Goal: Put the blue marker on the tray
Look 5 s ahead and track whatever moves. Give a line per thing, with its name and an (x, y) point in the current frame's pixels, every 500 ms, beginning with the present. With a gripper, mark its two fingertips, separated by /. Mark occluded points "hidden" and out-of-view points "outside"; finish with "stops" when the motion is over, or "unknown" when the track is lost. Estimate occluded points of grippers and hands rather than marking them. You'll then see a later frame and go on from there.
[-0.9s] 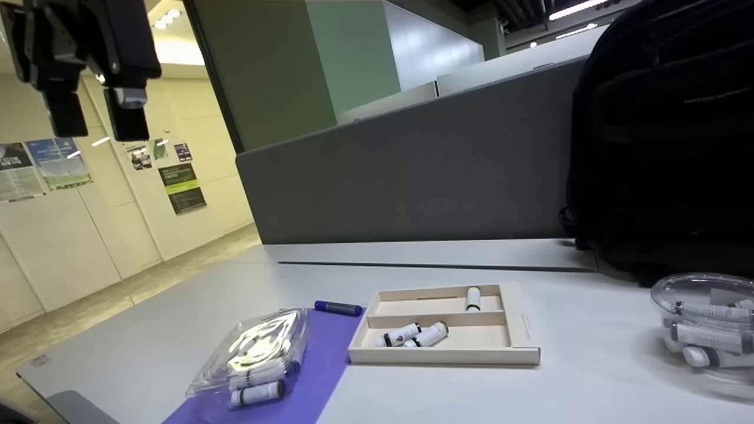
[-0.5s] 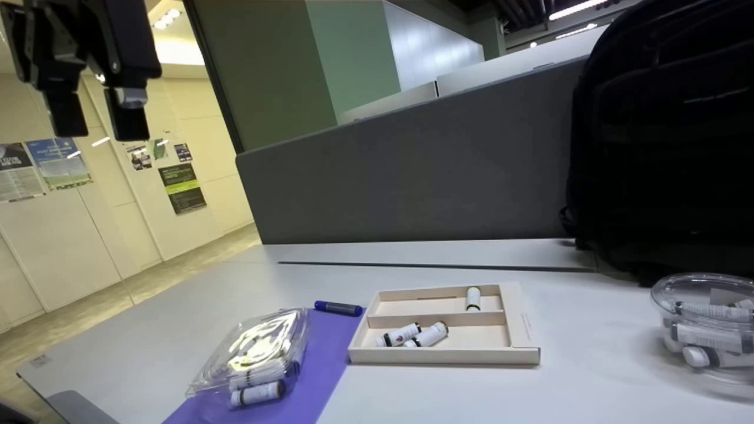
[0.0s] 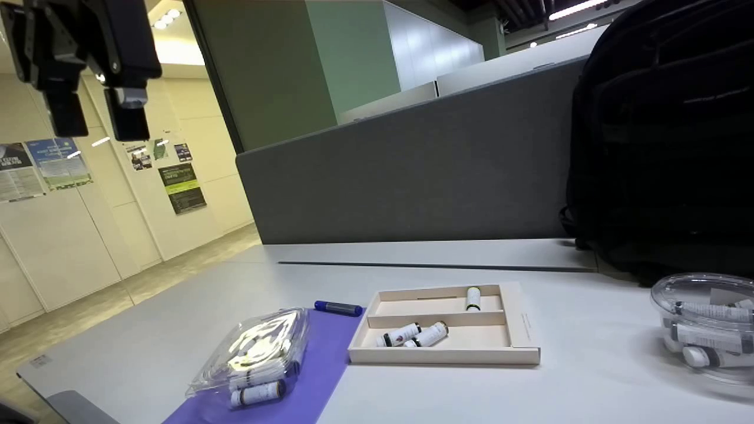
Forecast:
gripper: (135, 138)/(77, 135) (151, 134)/(92, 133) (266, 138)/(210, 150) (313, 170)/(260, 184) (331, 175)/(276, 188) (344, 172)/(294, 190) (358, 209)/(319, 227) (368, 246)/(337, 262) (367, 259)/(337, 276) (357, 275)/(330, 294) (349, 298)/(325, 315)

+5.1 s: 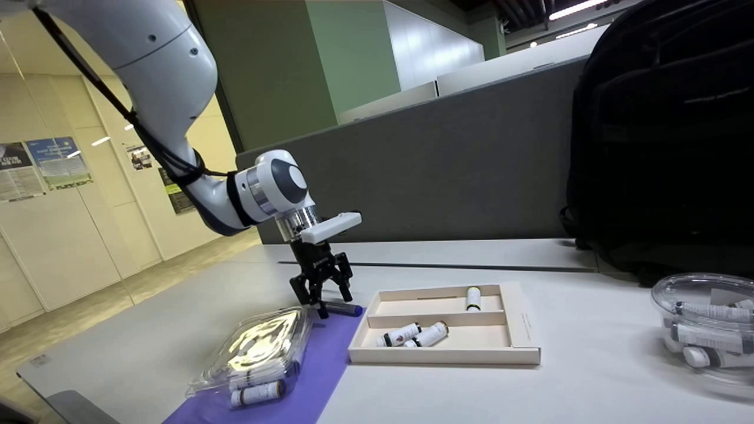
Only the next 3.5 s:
blue marker: (338, 309) (337, 306) (341, 295) (353, 278) (371, 294) (374, 311) stops
gripper: (348, 299)/(326, 316) (340, 305)/(333, 310) (342, 291)/(336, 296) (354, 271)/(347, 276) (376, 286)/(368, 291) (378, 310)/(369, 315) (373, 305)/(355, 317) (368, 288)/(334, 311)

